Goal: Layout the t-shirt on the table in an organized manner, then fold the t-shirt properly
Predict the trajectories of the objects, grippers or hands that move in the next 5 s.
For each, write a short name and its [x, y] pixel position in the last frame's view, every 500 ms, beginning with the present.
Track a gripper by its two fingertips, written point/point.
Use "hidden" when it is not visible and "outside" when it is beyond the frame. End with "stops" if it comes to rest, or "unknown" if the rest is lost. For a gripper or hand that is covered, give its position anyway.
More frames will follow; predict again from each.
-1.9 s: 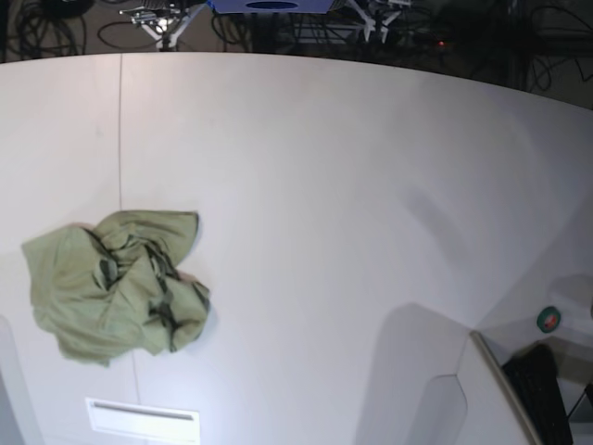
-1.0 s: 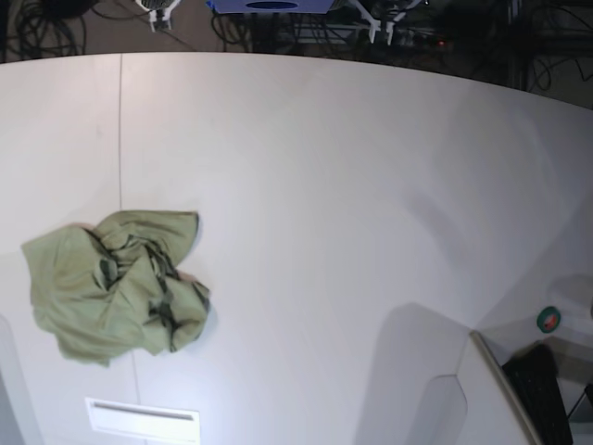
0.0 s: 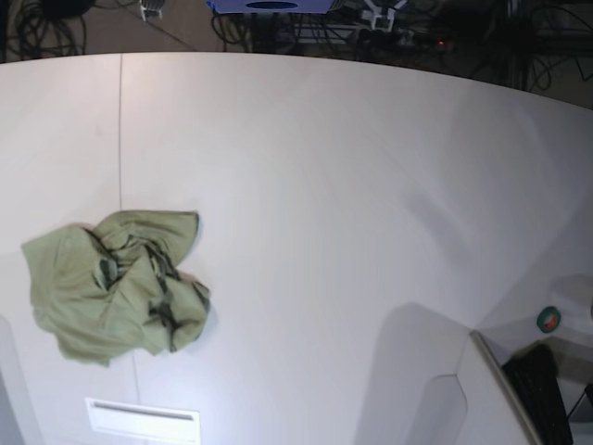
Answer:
green t-shirt: [115, 284] [115, 284] [115, 284] [115, 284] [115, 284] [115, 284] [110, 263] [105, 237] stops
robot's left gripper: outside outside [413, 39]/[413, 39] [412, 172]/[412, 172] [422, 177]/[406, 179] [423, 214]/[385, 217] [413, 216]/[375, 216] [428, 215]/[390, 216] [395, 201]/[356, 200] [271, 189]/[232, 179] [345, 200]/[305, 196]
robot's right gripper: outside outside [73, 46]/[72, 45] [112, 217]/[84, 215] [194, 238]/[163, 241] [195, 230]/[173, 232] [150, 171]/[148, 172] [96, 126]/[94, 126] [64, 222]/[35, 226] [75, 214]/[47, 219] [60, 248]/[58, 248]

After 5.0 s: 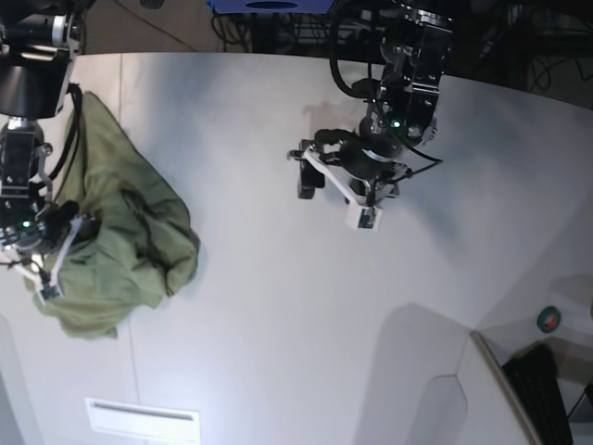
green t-shirt: [107, 234] [107, 234] [100, 238] [106, 274] [97, 286] [85, 273] [78, 264] [78, 264] [88, 259] [117, 240] [123, 236]
robot's left gripper: [341, 199]/[301, 193] [164, 190]/[132, 163] [252, 206]/[215, 197] [464, 214]/[431, 224] [489, 213]/[458, 226] [442, 222]/[409, 231] [427, 219]/[393, 226] [427, 214]/[394, 221] [411, 222]/[411, 222] [455, 233]/[452, 234] [335, 201]/[289, 201]
robot's right gripper: [55, 253]/[53, 253] [16, 304]/[14, 304] outside outside outside outside [16, 250]/outside [165, 228]/[145, 245] [175, 215]/[174, 215] [289, 201]/[289, 201] [218, 299]/[218, 300]

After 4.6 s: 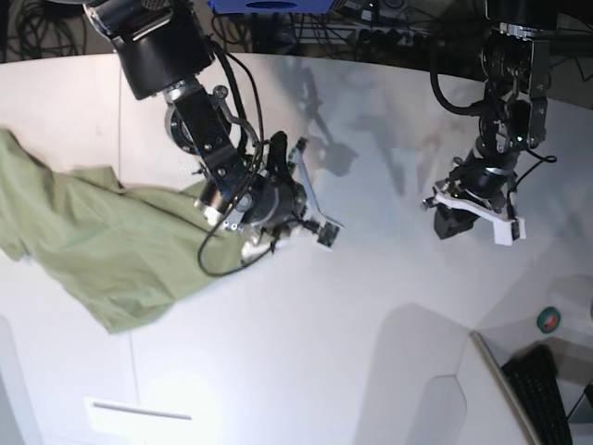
green t-shirt: [122, 236] [124, 236] [125, 236] [136, 231] [137, 230] [147, 235] [185, 280] [190, 427] [229, 325] [257, 257] [258, 250]
robot's left gripper: [455, 229]/[441, 234] [326, 193]/[280, 193] [265, 188]/[230, 186] [275, 203]/[275, 203] [281, 189]/[280, 189] [290, 196]/[289, 196] [359, 319]/[358, 319] outside [392, 309]/[391, 309] [416, 200]/[415, 200] [409, 194]/[408, 194]
robot's right gripper: [298, 219]/[298, 219] [203, 300]/[202, 301] [107, 282]/[106, 282] [86, 175]/[57, 190] [120, 173]/[93, 186] [120, 184]/[117, 185] [79, 292]/[77, 294] outside [133, 274]/[132, 276] [144, 234]/[117, 256] [82, 186]/[57, 193]

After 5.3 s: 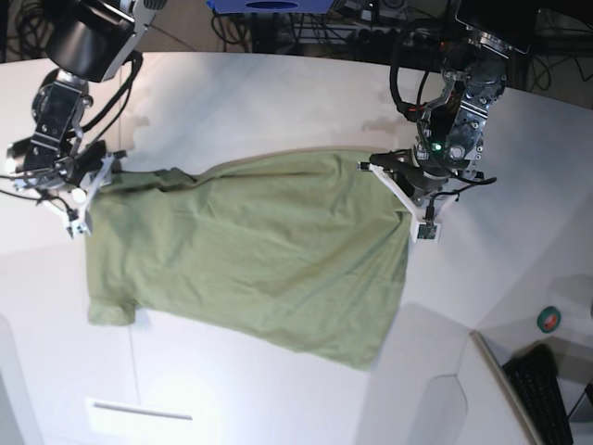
green t-shirt: [258, 249] [258, 249] [234, 239] [218, 258] [208, 325] [201, 408] [207, 291] [205, 260] [189, 360] [184, 400] [196, 314]
robot's left gripper: [407, 193]/[406, 193] [406, 193]/[405, 193] [407, 193]/[406, 193] [395, 279]/[394, 279] [386, 304]/[385, 304] outside [366, 209]/[365, 209] [381, 199]/[380, 199] [382, 400]/[381, 400] outside [391, 227]/[390, 227]
robot's right gripper: [101, 184]/[75, 190] [120, 193]/[94, 196] [114, 189]/[112, 189] [47, 254]/[45, 255] [48, 286]/[46, 286] outside [34, 184]/[33, 185] [23, 180]/[21, 181] [13, 394]/[11, 394] outside [17, 206]/[15, 206]

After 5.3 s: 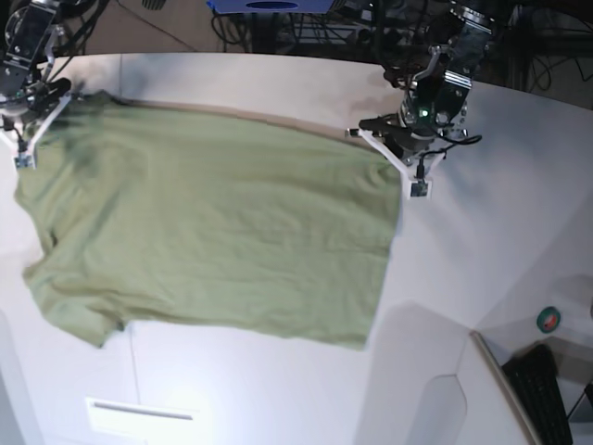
green t-shirt: [208, 220] [213, 203] [214, 219] [212, 232] [211, 233] [211, 233] [211, 233] [211, 233] [209, 231] [208, 230] [224, 226]
robot's left gripper: [395, 158]/[394, 158] [425, 143]/[424, 143] [410, 143]/[409, 143] [401, 199]/[401, 199] [386, 209]/[385, 209] [401, 209]/[376, 215] [419, 221]/[411, 224] [435, 210]/[435, 210] [437, 197]/[437, 197] [427, 217]/[427, 217] [411, 202]/[411, 202]
robot's right gripper: [32, 128]/[31, 128] [16, 118]/[15, 118] [17, 148]/[15, 148] [43, 211]/[41, 211] [48, 208]/[47, 208] [60, 205]/[37, 206] [21, 206]/[0, 202] [26, 177]/[26, 177] [30, 164]/[30, 164] outside [21, 240]/[20, 240]

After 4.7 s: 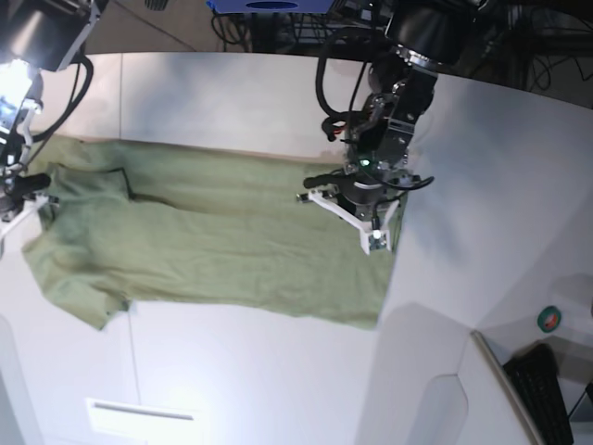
green t-shirt: [208, 230] [235, 224] [252, 221] [255, 220] [261, 217] [262, 216] [262, 216] [263, 213] [265, 210] [267, 206] [264, 191]
robot's left gripper: [360, 218]/[359, 218] [412, 197]/[412, 197] [414, 203]/[413, 203] [422, 187]/[422, 187] [430, 187]/[430, 187] [446, 209]/[445, 209] [506, 190]/[506, 190] [505, 187]/[505, 187] [458, 211]/[457, 211] [442, 183]/[442, 183] [442, 161]/[442, 161]
robot's right gripper: [6, 221]/[6, 221] [35, 251]/[35, 251] [62, 254]/[61, 254] [70, 263]/[69, 263] [49, 250]/[48, 250] [60, 288]/[59, 288] [109, 309]/[84, 303] [88, 296]/[83, 295] [91, 212]/[90, 212] [112, 172]/[111, 172] [102, 143]/[101, 143]

